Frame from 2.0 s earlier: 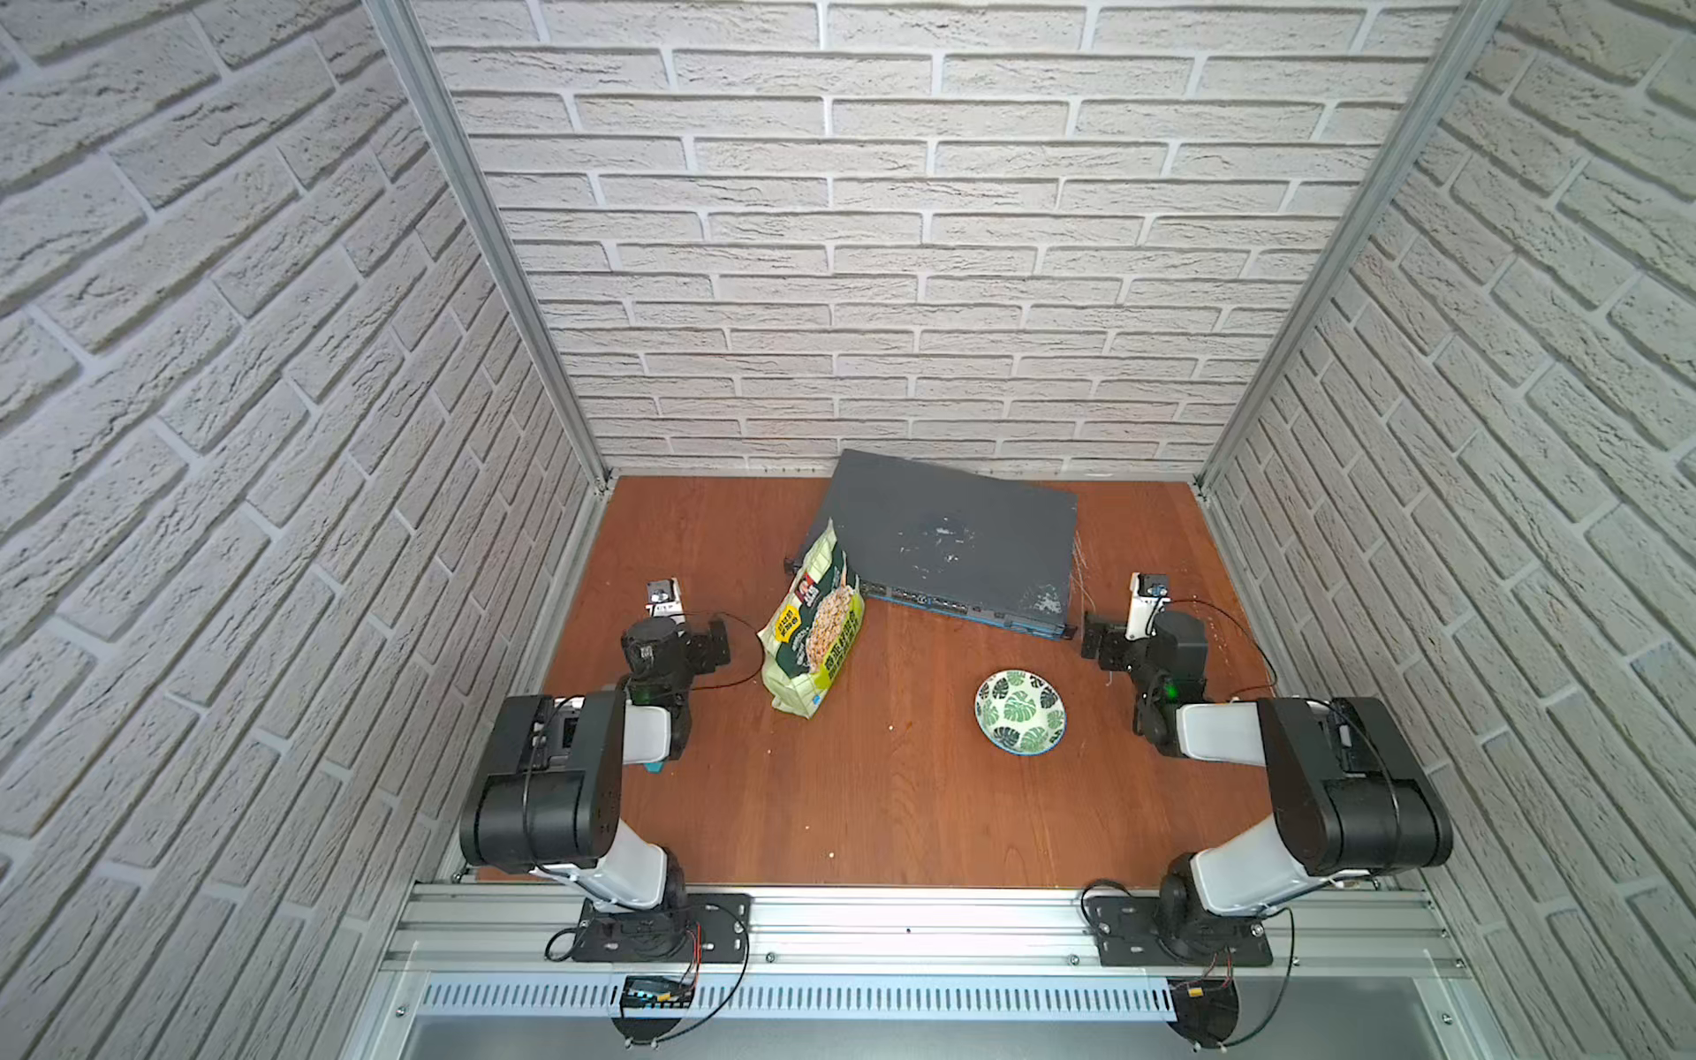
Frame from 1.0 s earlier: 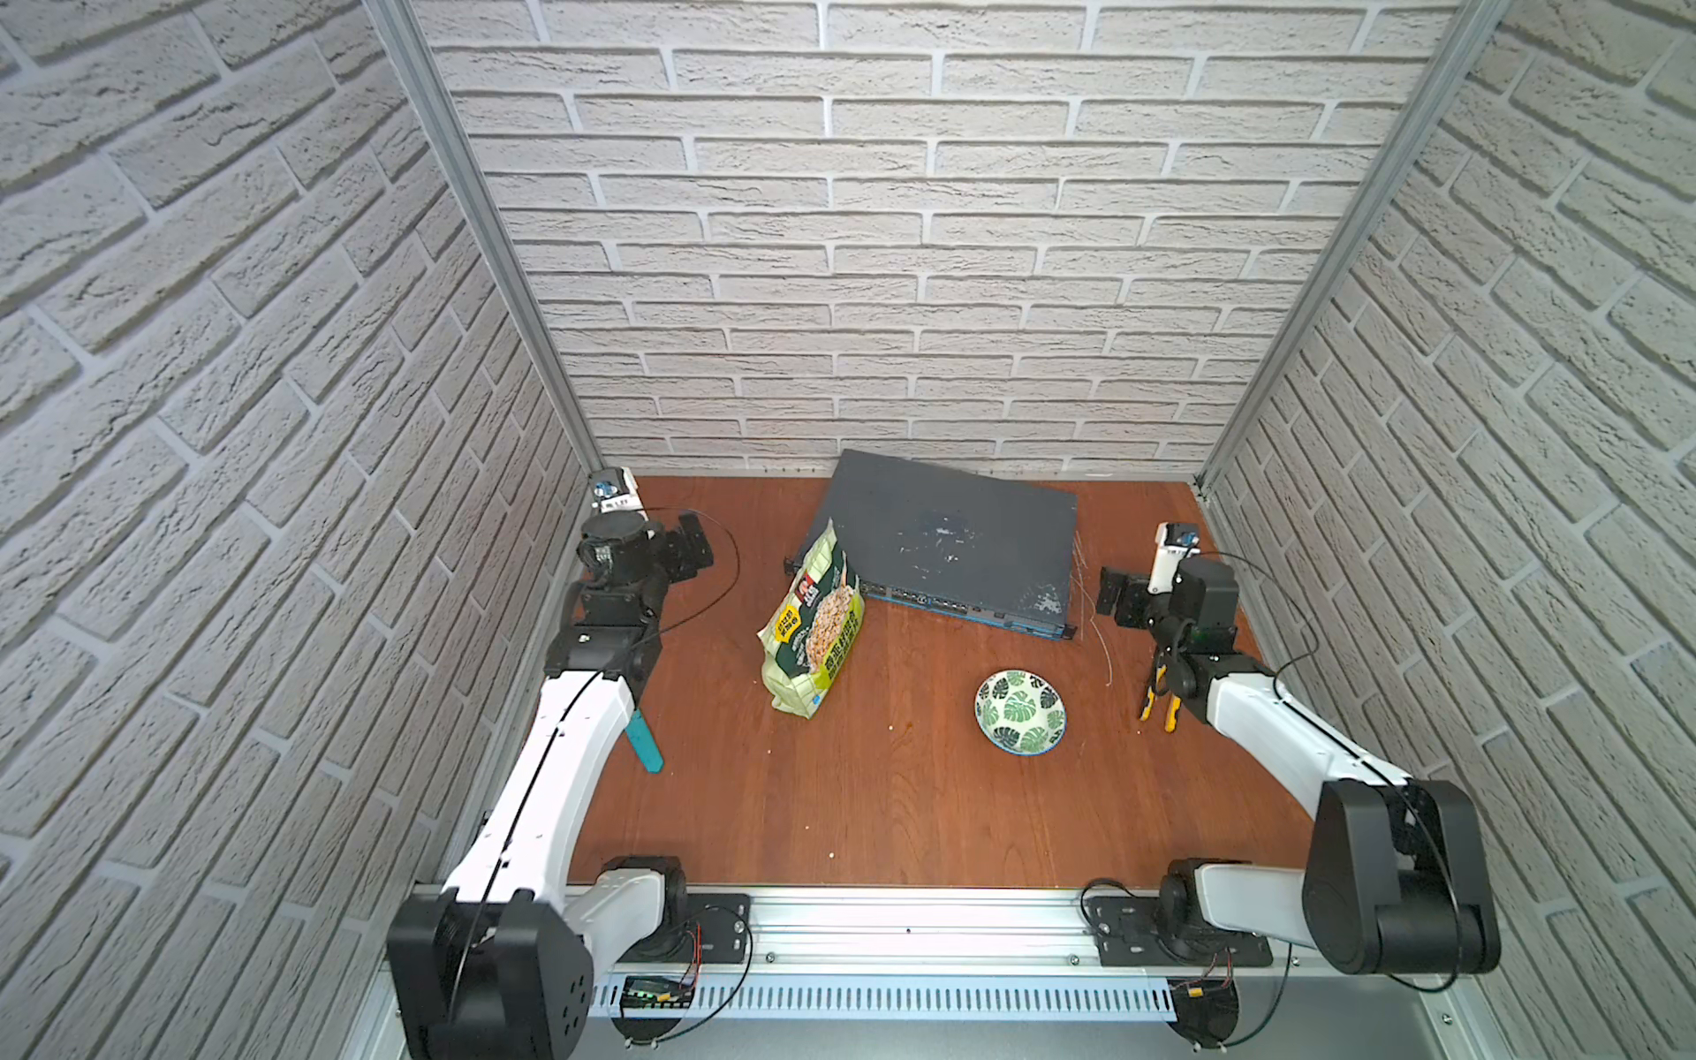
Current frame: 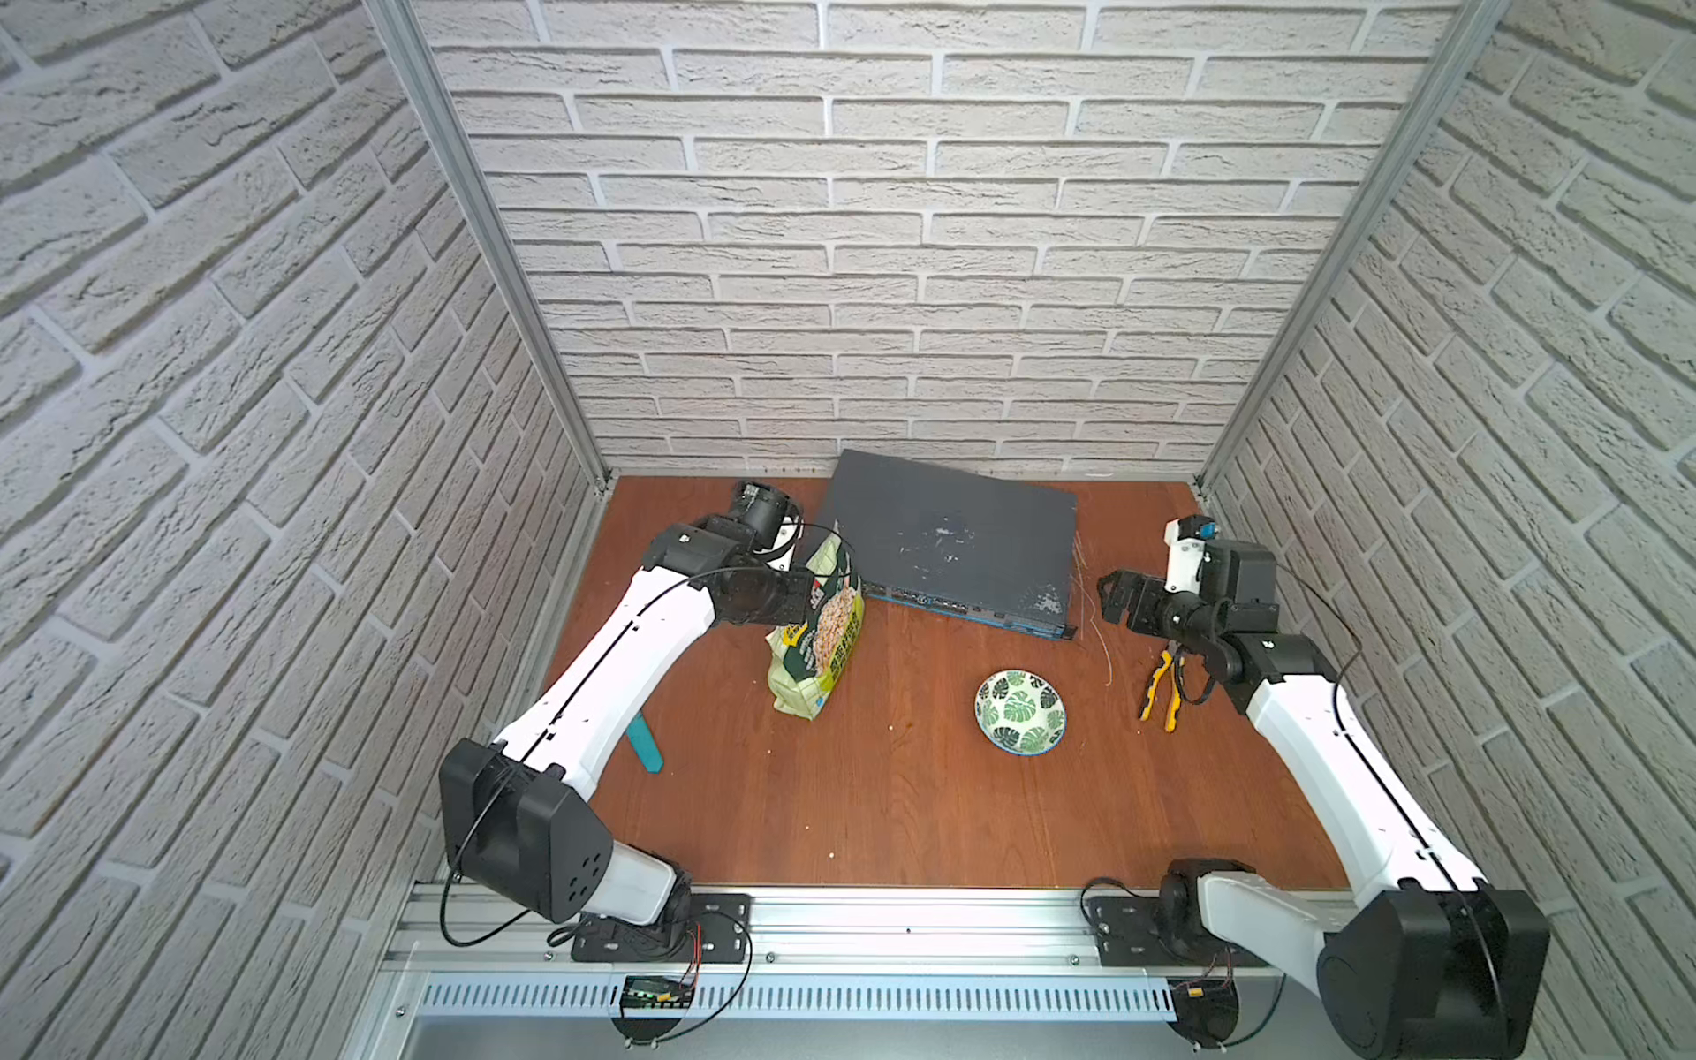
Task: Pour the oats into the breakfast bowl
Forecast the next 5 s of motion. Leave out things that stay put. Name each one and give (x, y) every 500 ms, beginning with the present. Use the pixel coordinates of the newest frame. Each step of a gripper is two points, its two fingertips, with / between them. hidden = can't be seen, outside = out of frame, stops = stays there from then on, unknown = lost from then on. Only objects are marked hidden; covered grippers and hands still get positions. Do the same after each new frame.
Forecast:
yellow-green oats bag: (816, 631) (837, 670) stops
left gripper: (819, 580)/(814, 620) (854, 615)/(849, 657) (845, 604)/(840, 646) (810, 611)/(807, 648) (801, 623)/(796, 653) (803, 625)/(800, 655) (805, 625)/(802, 655) (801, 623)/(797, 652) (808, 620)/(800, 644) (843, 636)/(835, 660) (835, 631)/(830, 655)
right gripper: (1105, 575)/(1100, 617) (1079, 580)/(1088, 615) (998, 571)/(1020, 599) (906, 577)/(915, 607) (847, 588)/(846, 618) (836, 595)/(831, 624) (833, 598)/(827, 625) (830, 605)/(825, 628) (832, 609)/(824, 628) (859, 602)/(851, 628) (859, 602)/(851, 628)

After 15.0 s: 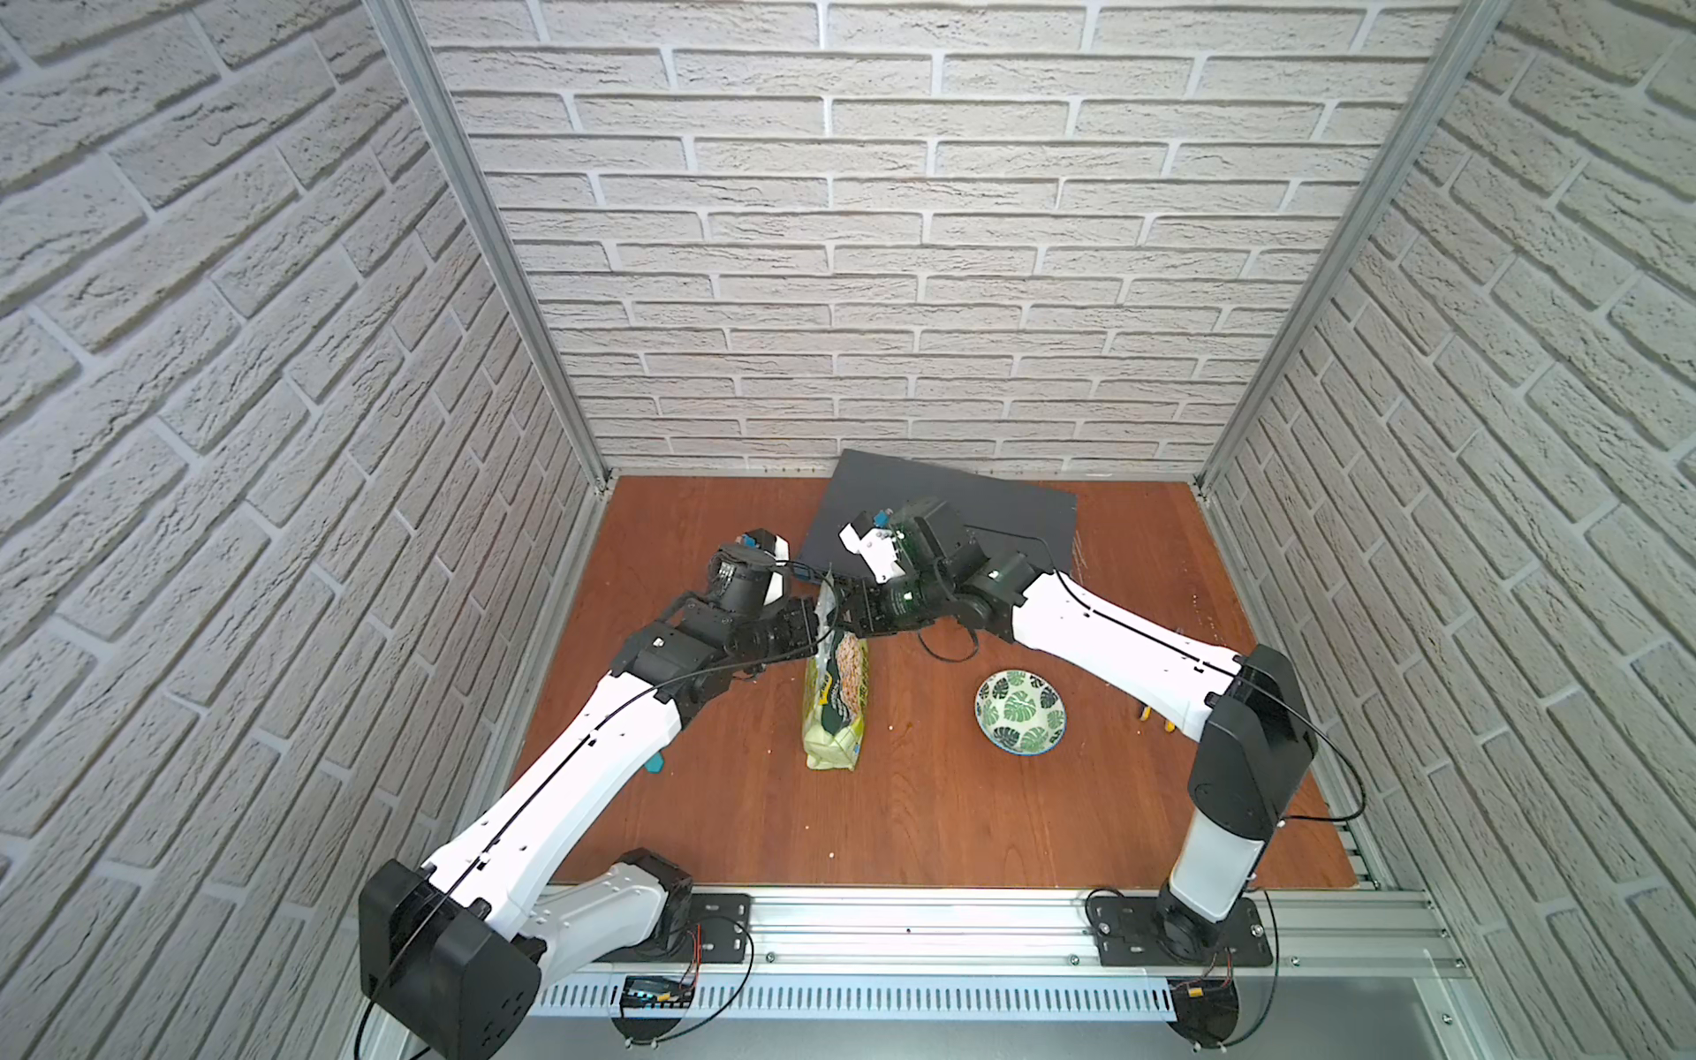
left gripper: (819, 612)/(819, 636) (827, 612)/(827, 636) (830, 612)/(830, 636) (825, 616)/(825, 636) (807, 615)/(807, 632) (805, 621)/(805, 637) (815, 602)/(812, 631) (846, 581)/(836, 615) (851, 581)/(839, 606) (837, 596)/(833, 618) (824, 607)/(824, 626)
right gripper: (843, 602)/(840, 625) (840, 599)/(837, 623) (837, 599)/(835, 620) (835, 603)/(835, 622) (858, 613)/(860, 631) (882, 615)/(886, 631) (891, 610)/(898, 627) stops

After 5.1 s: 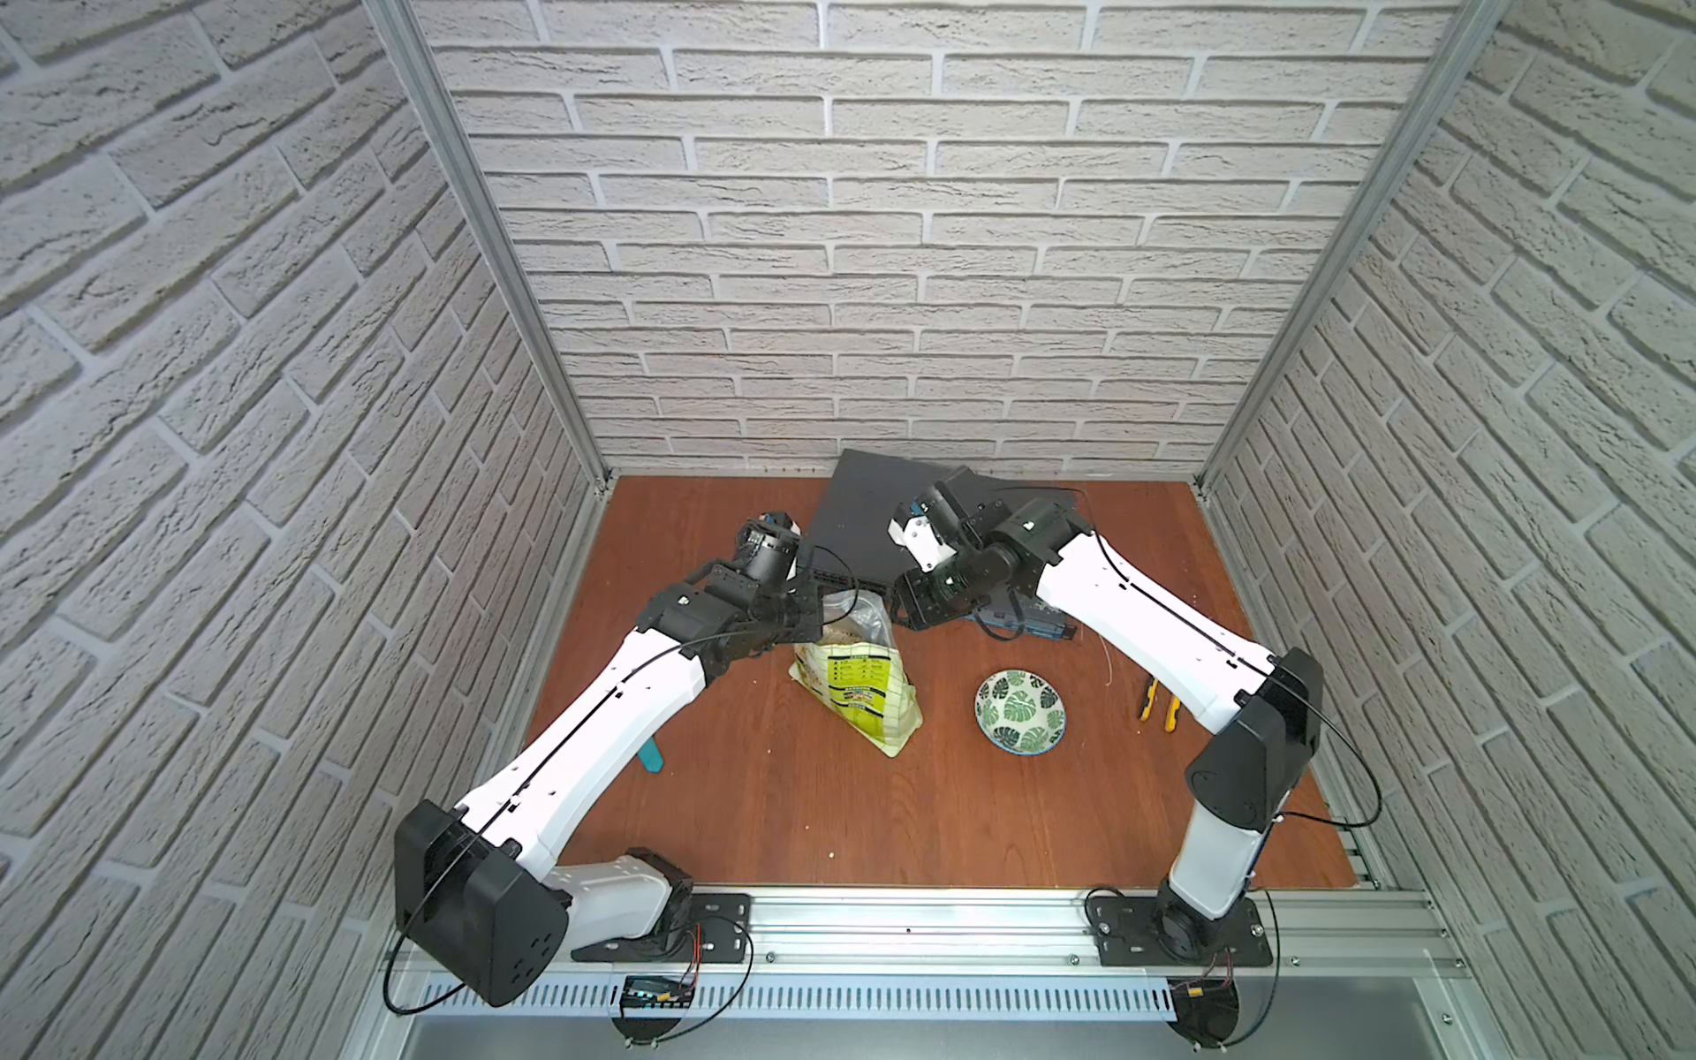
yellow-green oats bag: (859, 670) (859, 670) (858, 670) (856, 669) (855, 660) (832, 643) stops
green leaf-patterned bowl: (1020, 713) (1020, 713) (1020, 713) (1020, 713) (1020, 713) (1020, 713) (1020, 713) (1020, 713) (1020, 711) (979, 725) (910, 749)
left gripper: (822, 609)/(822, 628) (822, 609)/(822, 628) (818, 611)/(818, 630) (816, 615)/(816, 634) (812, 617)/(812, 635) (800, 610)/(800, 629) (800, 599)/(800, 617) (798, 599)/(798, 617) stops
right gripper: (890, 602)/(898, 620) (877, 607)/(888, 625) (886, 616)/(895, 633) (872, 618)/(882, 637) (869, 600)/(880, 618) (857, 571)/(870, 590) (909, 580)/(920, 601) (974, 683)/(991, 706) (958, 708)/(979, 731) (920, 744)/(945, 768) (868, 783)/(895, 809)

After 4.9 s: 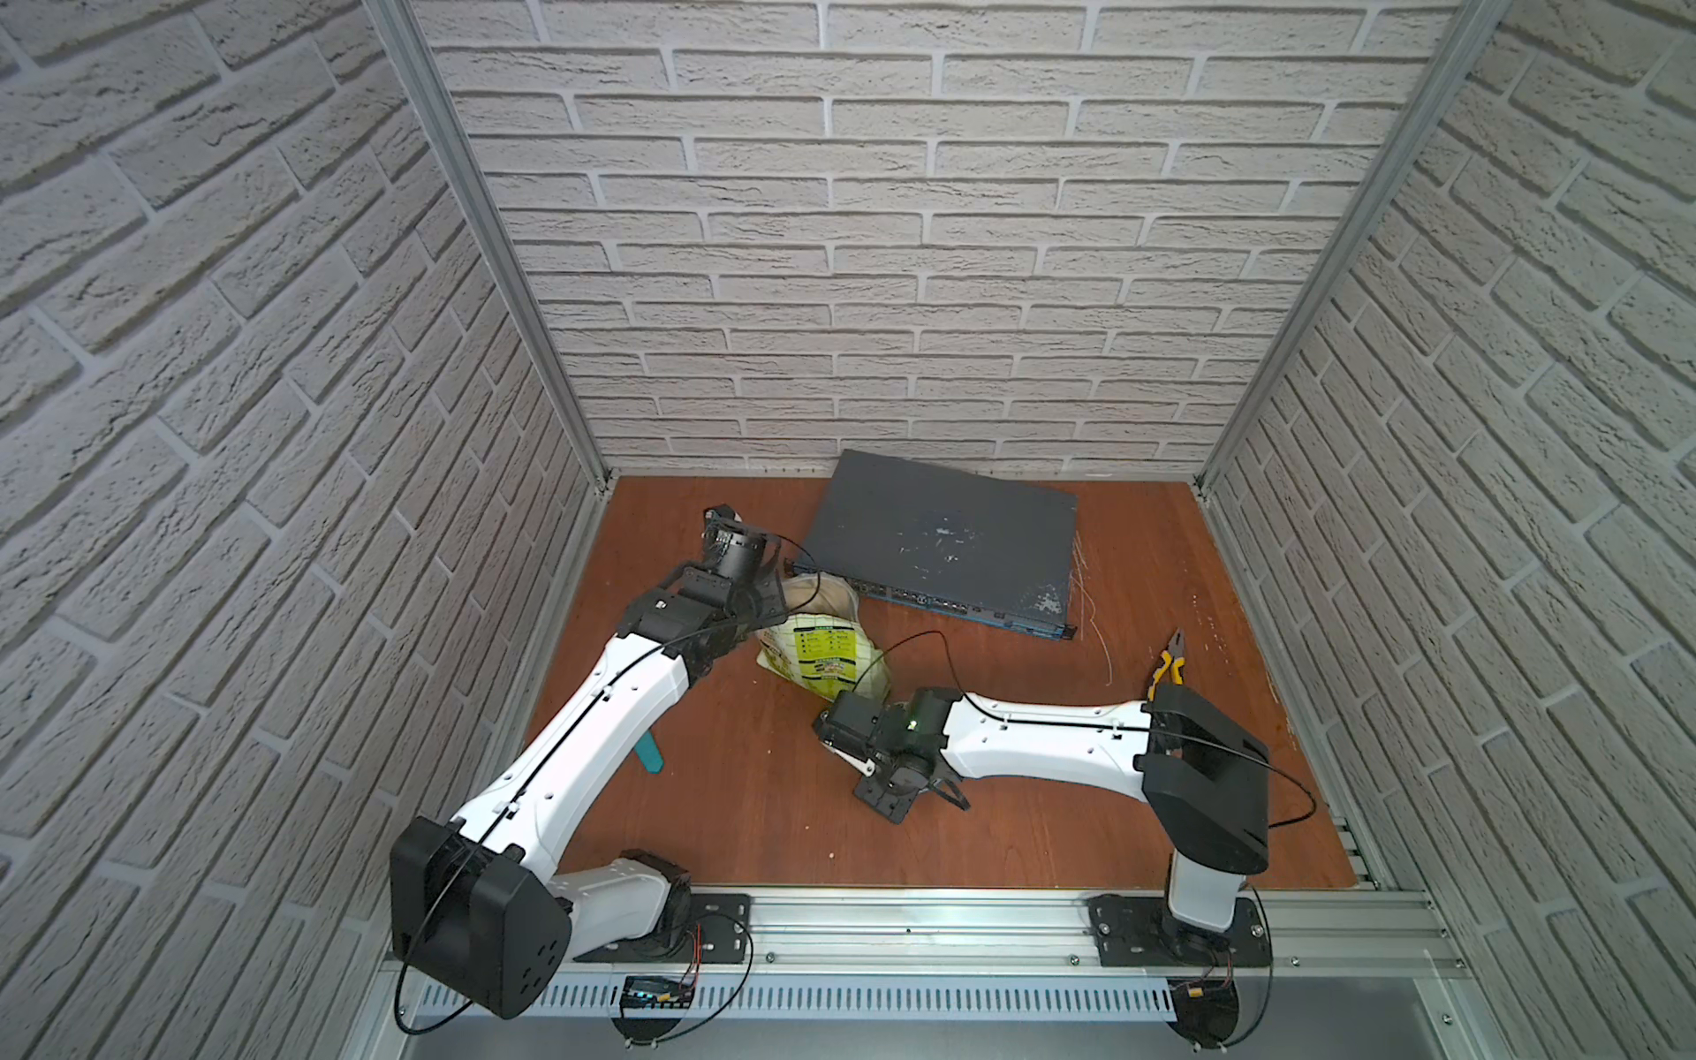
yellow-green oats bag: (822, 641) (822, 641) (824, 638) (835, 627) (877, 613) (893, 607) (891, 611) (882, 617) (880, 620) (888, 623) (928, 617)
left gripper: (784, 596)/(784, 615) (784, 596)/(784, 615) (785, 595)/(785, 613) (799, 588)/(799, 607) (841, 579)/(841, 597) (859, 575)/(859, 594) (856, 575)/(856, 594) (853, 578)/(853, 596) (851, 578)/(851, 596) (843, 588)/(843, 607) (845, 580)/(832, 607)
right gripper: (864, 787)/(890, 814) (887, 737)/(915, 764) (888, 660)/(913, 686) (893, 638)/(915, 665) (940, 616)/(969, 642) (955, 639)/(991, 669) (920, 649)/(959, 683) (893, 655)/(936, 689) (896, 647)/(941, 684) (909, 644)/(946, 681) (967, 644)/(996, 681)

